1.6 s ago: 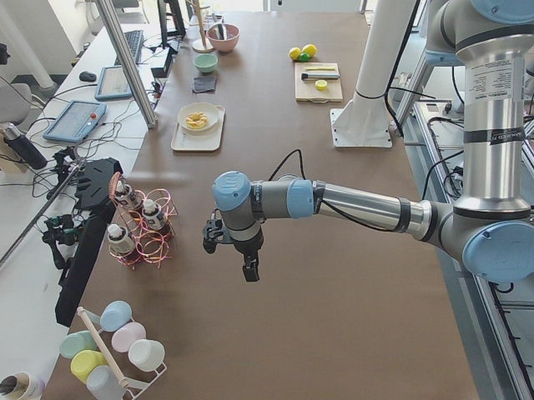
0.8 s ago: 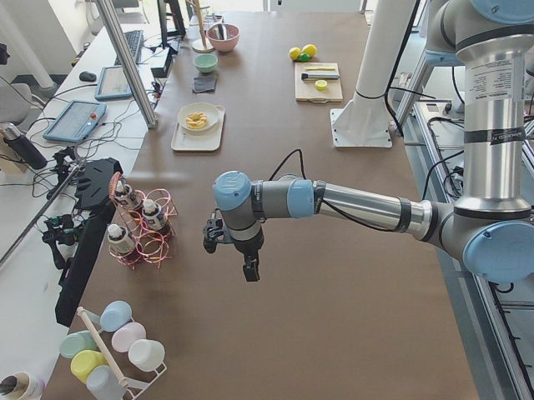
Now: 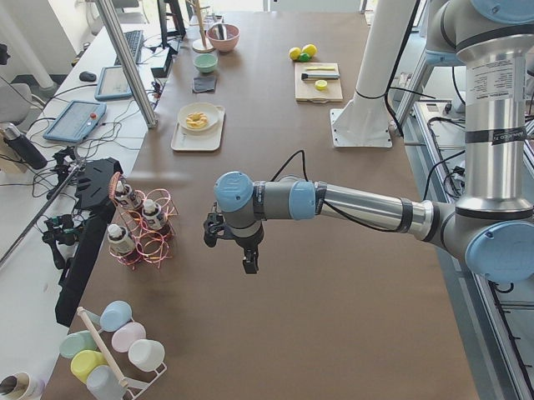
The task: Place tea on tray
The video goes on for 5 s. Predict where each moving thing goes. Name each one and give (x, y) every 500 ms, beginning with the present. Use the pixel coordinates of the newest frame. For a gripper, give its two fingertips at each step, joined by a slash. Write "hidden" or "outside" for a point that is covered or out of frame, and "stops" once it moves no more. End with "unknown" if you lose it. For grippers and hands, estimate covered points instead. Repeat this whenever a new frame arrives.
robot's left gripper: (255, 272)/(258, 244) (252, 263)/(254, 234) (243, 257)/(246, 227) (212, 242)/(219, 211) (182, 220)/(195, 194) (156, 212)/(170, 190) (140, 215)/(153, 193) (141, 217)/(150, 195) (142, 214)/(151, 194) (147, 211)/(153, 195) (148, 211)/(153, 199)

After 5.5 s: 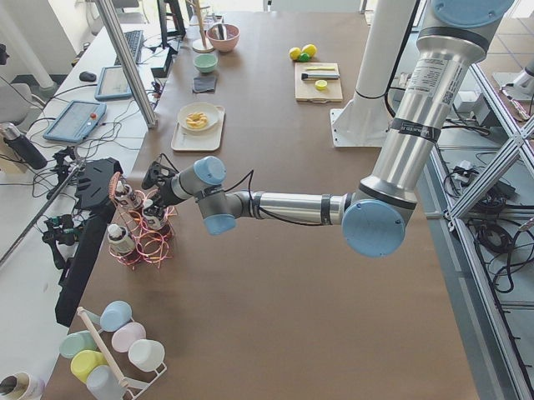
tea bottle with white cap: (157, 219) (153, 217) (149, 212) (152, 188) (169, 157) (191, 129) (222, 107) (240, 109) (258, 110) (269, 112) (269, 114)
robot's left gripper: (147, 211)/(151, 201) (146, 210)/(150, 202) (138, 203)/(141, 195) (132, 182)/(136, 173) (141, 139)/(146, 131) (180, 106)/(187, 100) (213, 86)/(219, 81) (250, 87)/(256, 84) (265, 92)/(270, 88) stops

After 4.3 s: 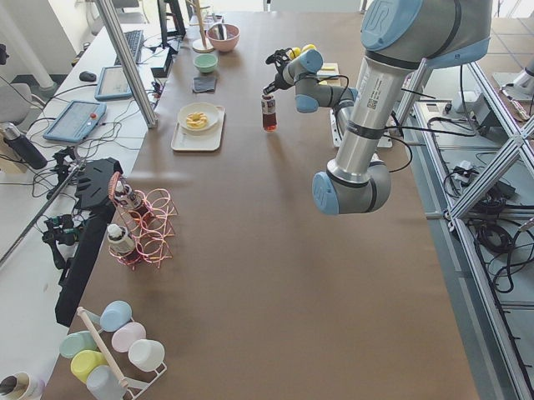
robot's left gripper: (265, 94)/(270, 90) (265, 95)/(270, 92) (265, 96)/(270, 92) (262, 96)/(276, 87) (253, 105)/(267, 96) (232, 153)/(246, 137) (226, 228)/(237, 207) (241, 266)/(252, 242) (244, 272)/(255, 247) stops
robot's right gripper: (267, 4)/outside (267, 4)/outside (267, 4)/outside (267, 4)/outside (266, 3)/outside (263, 2)/outside (260, 2)/outside (249, 14)/(241, 10) (249, 38)/(237, 36) (258, 72)/(245, 68) (269, 85)/(257, 78)

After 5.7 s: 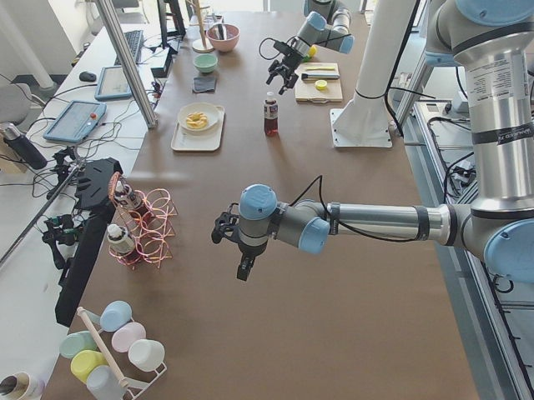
tea bottle with white cap: (270, 116) (270, 116) (270, 115) (267, 113) (263, 111) (242, 110) (221, 108) (207, 115) (200, 121) (202, 124) (203, 127)
robot's right gripper: (278, 95)/(266, 85) (275, 100)/(264, 90) (272, 101)/(261, 91) (269, 100)/(263, 95) (265, 97)/(261, 93) (245, 85)/(241, 81) (216, 91)/(213, 86) (194, 102)/(192, 97) (190, 107)/(188, 103) (192, 110)/(190, 105) (193, 111)/(191, 107)

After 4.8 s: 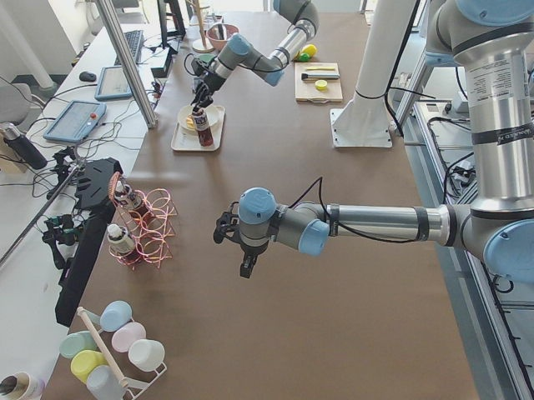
robot's left gripper: (248, 272)/(258, 246) (247, 271)/(257, 246) (248, 270)/(258, 245) (248, 270)/(258, 244) (255, 283)/(263, 256) (258, 295)/(266, 268) (259, 284)/(268, 257) stops
robot's right gripper: (193, 111)/(191, 107) (193, 112)/(191, 105) (193, 105)/(190, 94) (209, 75)/(208, 66) (227, 41)/(228, 31) (248, 19)/(247, 9) (267, 12)/(265, 3) (275, 13)/(274, 4) stops

